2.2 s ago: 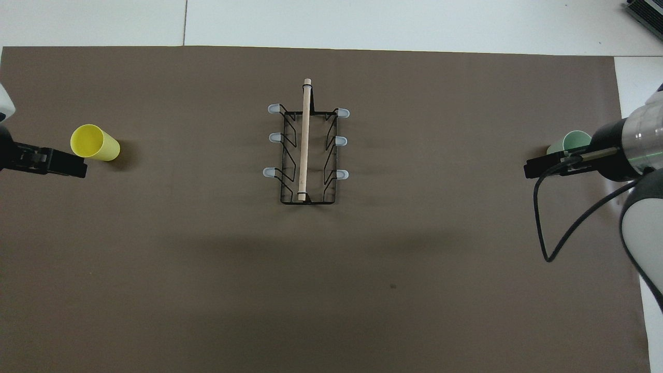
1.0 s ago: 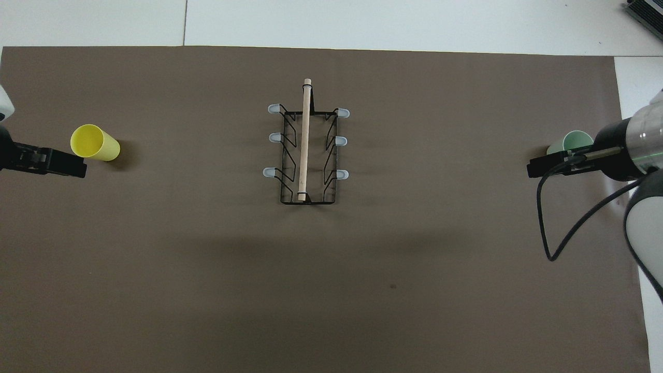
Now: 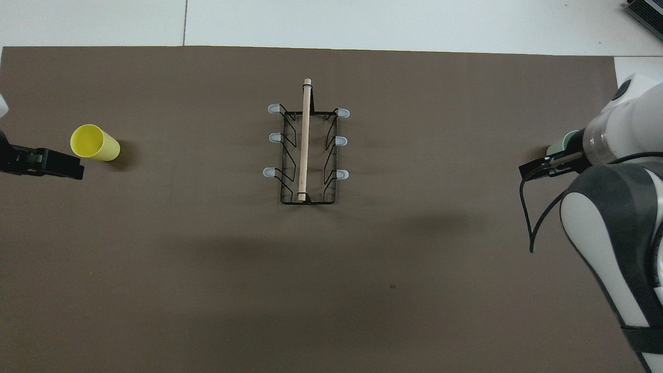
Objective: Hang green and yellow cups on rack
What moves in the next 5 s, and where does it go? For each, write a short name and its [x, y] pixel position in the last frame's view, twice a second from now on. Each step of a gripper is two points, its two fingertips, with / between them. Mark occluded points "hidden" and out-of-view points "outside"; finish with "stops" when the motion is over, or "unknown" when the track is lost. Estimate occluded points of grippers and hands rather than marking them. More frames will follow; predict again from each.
yellow cup: [95, 143] [95, 143] [95, 143] [95, 143] [95, 143] [95, 143] [95, 143] [96, 142] [96, 140] [98, 137] [107, 131]
robot's left gripper: [77, 172]/[20, 168] [89, 167]/[36, 172] [95, 136]/[55, 163] [83, 115]/[61, 154] [66, 101]/[60, 142] [53, 113]/[57, 149] [65, 133]/[76, 164] [75, 139]/[92, 166] [87, 133]/[109, 157] [95, 126]/[117, 152] [109, 123]/[128, 147]
robot's right gripper: [577, 162]/[529, 174] [569, 160]/[526, 183] [579, 158]/[555, 197] [563, 142]/[556, 184] [539, 133]/[548, 172] [534, 136]/[541, 172] [553, 138]/[562, 172] [553, 128]/[569, 160] [557, 132]/[571, 164] [569, 136]/[582, 168] [572, 139]/[581, 162]

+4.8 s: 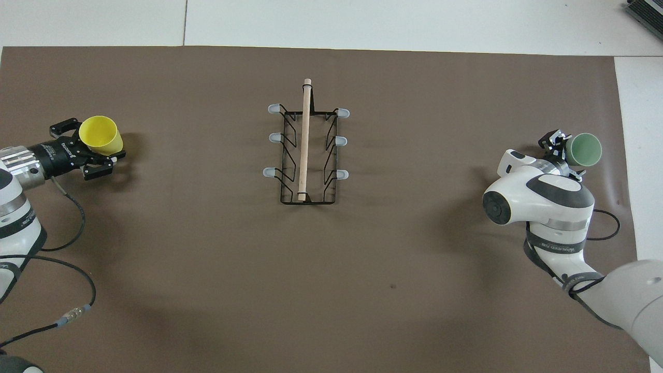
yellow cup: [101, 136] [115, 125] [95, 106] [91, 94] [83, 93] [94, 109] [148, 122] [208, 132] [253, 145] [270, 167] [278, 177]
pale green cup: [581, 150] [585, 152] [597, 156] [573, 167] [528, 172] [500, 155] [443, 156] [384, 167] [348, 175] [337, 174] [335, 175]
robot's left gripper: [101, 125]/[122, 151] [117, 116]/[132, 136] [94, 91]/[107, 116] [88, 76]/[94, 103] [83, 67]/[80, 95] [101, 81]/[87, 103] [160, 98]/[139, 114] [227, 113]/[205, 123] [269, 122]/[248, 130] [284, 148]/[263, 155] [292, 158]/[260, 167]
robot's right gripper: [569, 136]/[583, 168] [571, 139]/[581, 162] [578, 145]/[583, 171] [573, 156]/[570, 185] [522, 166]/[513, 195] [493, 141]/[484, 174] [447, 130]/[435, 165] [369, 150]/[352, 181] [349, 158]/[333, 187] [336, 158]/[320, 185] [334, 160]/[319, 186]

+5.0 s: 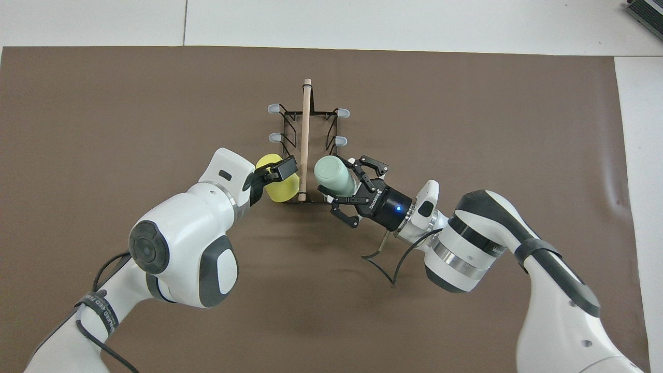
robot's left gripper: [292, 157]/[260, 167] [276, 158]/[241, 170] [230, 149]/[190, 157] [153, 150]/[108, 150] [84, 151]/[28, 144] [63, 161]/[3, 153] [61, 167]/[3, 160] [60, 170]/[0, 165] stops
robot's right gripper: [334, 160]/[319, 186] [334, 164]/[320, 190] [338, 163]/[321, 193] [343, 167]/[325, 201] [362, 164]/[348, 200] [403, 147]/[393, 187] [444, 132]/[444, 175] [491, 136]/[488, 184] [542, 152]/[529, 196] [550, 172]/[522, 205] [548, 180]/[510, 206]

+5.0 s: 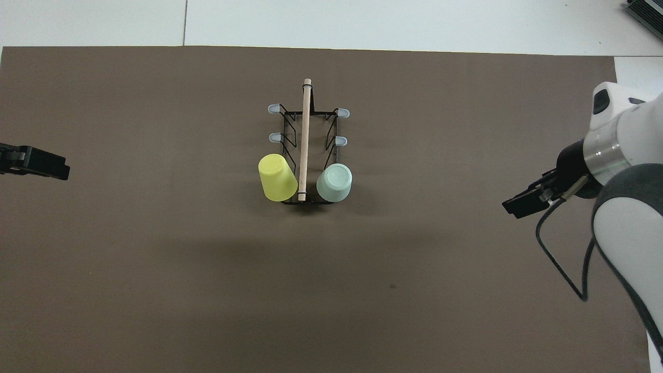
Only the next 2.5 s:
robot's right gripper: [547, 180]/[509, 206] [584, 174]/[543, 195] [574, 167]/[530, 186] [576, 169]/[530, 185] [578, 171]/[530, 182] [585, 173]/[535, 180]

